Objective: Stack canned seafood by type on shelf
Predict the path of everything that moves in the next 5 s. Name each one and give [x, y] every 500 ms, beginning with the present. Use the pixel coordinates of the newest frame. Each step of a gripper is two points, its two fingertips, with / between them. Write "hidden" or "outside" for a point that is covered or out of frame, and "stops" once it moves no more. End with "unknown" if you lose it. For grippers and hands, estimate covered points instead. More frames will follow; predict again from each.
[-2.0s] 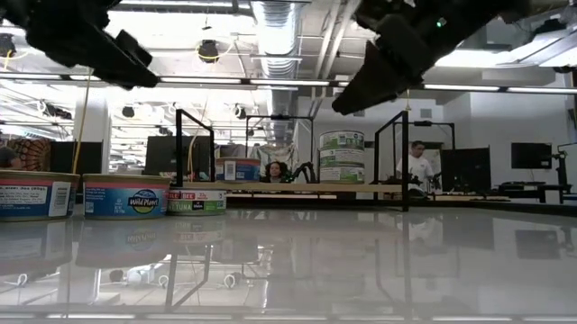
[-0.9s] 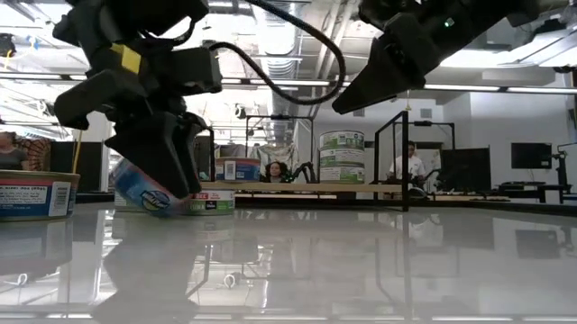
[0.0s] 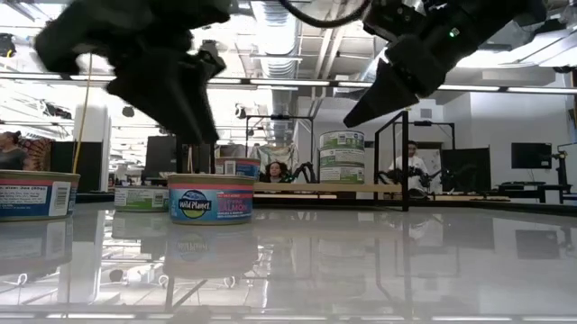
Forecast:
blue Wild Planet salmon can: [211, 199] [215, 199] [240, 198] [242, 179] [276, 181] [288, 182] [288, 182] [286, 171] [272, 117] [258, 80] [248, 113]
robot's left gripper: [222, 135]/[210, 137] [212, 179]/[197, 193] [224, 186]/[224, 187] [216, 204]/[216, 204] [216, 135]/[216, 135] [268, 104]/[273, 95] [277, 148]/[295, 143] [275, 166]/[279, 166] [281, 126]/[283, 124] [246, 75]/[247, 88] [237, 121]/[235, 135]
robot's right gripper: [345, 122]/[349, 120] [343, 119]/[349, 118] [343, 119]/[349, 119] [343, 119]/[350, 119] [399, 113]/[394, 117] [387, 152]/[388, 150] [378, 177]/[378, 170] [374, 162]/[376, 159] [376, 163]/[376, 159] [364, 152]/[369, 147] [362, 150]/[367, 146]

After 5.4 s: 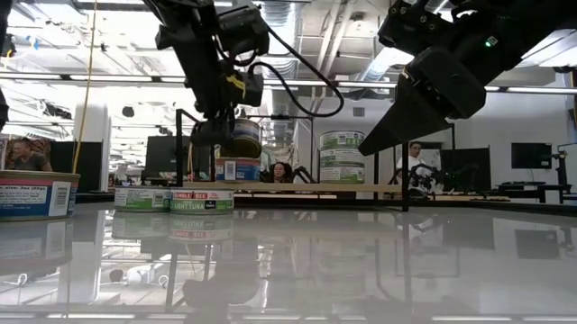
green Bumble Bee tuna can: [202, 201] [202, 201] [202, 201] [202, 201] [202, 201] [202, 201] [202, 201] [202, 201] [206, 200] [224, 187] [257, 196]
robot's left gripper: [235, 130]/[232, 144] [230, 132]/[224, 151] [229, 129]/[222, 148] [233, 131]/[224, 150] [235, 137]/[229, 157] [234, 139]/[230, 158] [236, 112]/[228, 133] [200, 132]/[184, 156] [200, 185]/[191, 204] [197, 208]/[197, 209] [204, 183]/[204, 183]
robot's right gripper: [362, 150]/[367, 145] [361, 149]/[366, 145] [359, 147]/[364, 143] [359, 147]/[364, 143] [358, 146]/[364, 142] [358, 146]/[364, 142] [357, 146]/[362, 140] [336, 119]/[344, 118] [340, 119]/[347, 117] [340, 119]/[347, 118] [355, 129]/[356, 124]

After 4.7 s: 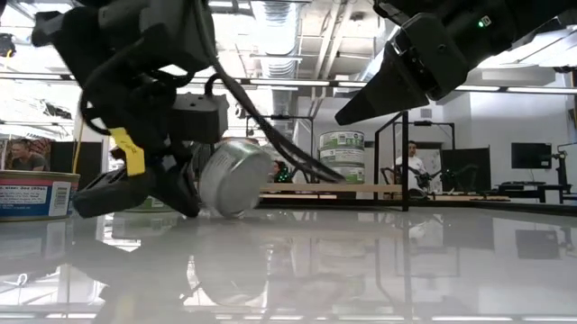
green Bumble Bee tuna can: [235, 179] [254, 200] [251, 207] [252, 207] [256, 205] [259, 201] [257, 201] [257, 201] [257, 201] [256, 198] [254, 190]
robot's left gripper: [196, 210]/[196, 210] [217, 140]/[217, 140] [240, 156]/[241, 159] [243, 194]/[245, 194] [228, 205]/[228, 205] [212, 207]/[212, 207] [233, 166]/[232, 169] [245, 169]/[241, 182] [247, 180]/[241, 190] [243, 192]/[243, 192] [227, 206]/[227, 206]
robot's right gripper: [340, 119]/[347, 118] [381, 107]/[377, 108] [375, 97]/[374, 102] [375, 96]/[374, 101] [376, 95]/[374, 102] [376, 94]/[374, 102] [363, 118]/[362, 118] [358, 121]/[358, 120] stops

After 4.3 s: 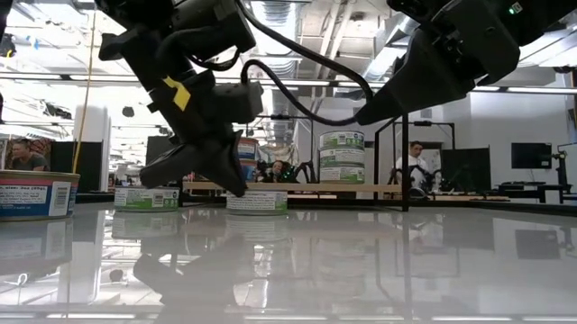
green Bumble Bee tuna can: [257, 201] [255, 193] [253, 185] [252, 182] [251, 182] [249, 182] [240, 181] [253, 152] [305, 83] [329, 66] [334, 83]
robot's left gripper: [244, 190]/[243, 191] [238, 196]/[238, 196] [233, 203]/[233, 203] [224, 160]/[223, 160] [275, 104]/[254, 123] [274, 130]/[245, 144] [261, 169]/[230, 180] [250, 156]/[238, 160] [315, 61]/[315, 53] [332, 36]/[333, 20] [328, 57]/[331, 44]
robot's right gripper: [357, 119]/[357, 119] [355, 116]/[356, 117] [354, 115]/[355, 116] [360, 129]/[360, 129] [391, 126]/[385, 133] [441, 160]/[423, 161] [431, 149]/[413, 153] [449, 162]/[431, 160] [416, 69]/[415, 68] [371, 40]/[376, 12] [370, 31]/[381, 28]

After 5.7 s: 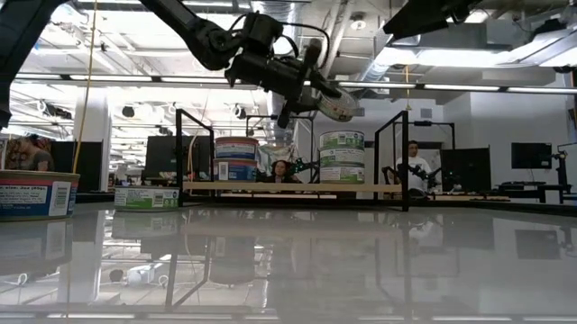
green Bumble Bee tuna can: [336, 104] [341, 107] [344, 110] [346, 114] [348, 117] [346, 120] [345, 123] stops
robot's left gripper: [332, 101]/[338, 91] [341, 99]/[348, 89] [340, 112]/[348, 102] [340, 116]/[350, 101] [339, 120]/[354, 100] [334, 121]/[349, 100] [324, 124]/[341, 106] [319, 121]/[336, 108] [321, 41]/[330, 38] [193, 92]/[173, 91] [153, 144]/[155, 163]
robot's right gripper: [383, 32]/[393, 36] [382, 27]/[391, 31] [378, 19]/[388, 23] [378, 19]/[388, 23] [378, 18]/[387, 23] [378, 17]/[386, 22] [377, 14]/[385, 20] [377, 15]/[385, 20] [384, 27]/[390, 31] [382, 28]/[387, 34] [371, 28]/[377, 35]

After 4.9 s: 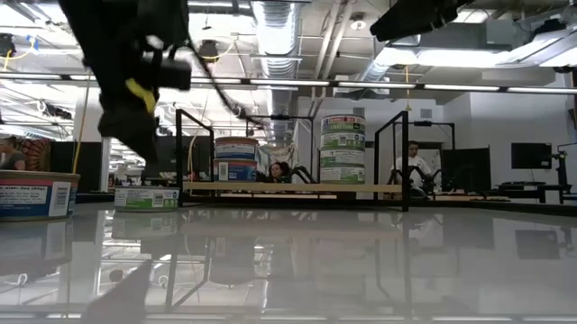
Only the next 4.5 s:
green and white tuna can: [146, 199] [175, 201] [239, 206] [241, 206] [250, 204] [256, 181] [266, 180] [271, 181] [255, 181] [256, 180]
robot's left gripper: [161, 139]/[159, 156] [168, 170]/[167, 187] [245, 137]/[239, 138] [241, 187]/[246, 182] [244, 193]/[244, 193] [221, 205]/[221, 205] [232, 139]/[233, 139] [275, 120]/[273, 110] [272, 150]/[267, 151] [272, 150]/[272, 148]
robot's right gripper: [371, 31]/[377, 37] [371, 19]/[376, 27] [374, 13]/[377, 21] [370, 10]/[375, 19] [371, 7]/[375, 16] [371, 7]/[375, 16] [372, 6]/[375, 16] [377, 4]/[374, 16] [388, 9]/[381, 24] [416, 47]/[401, 67]

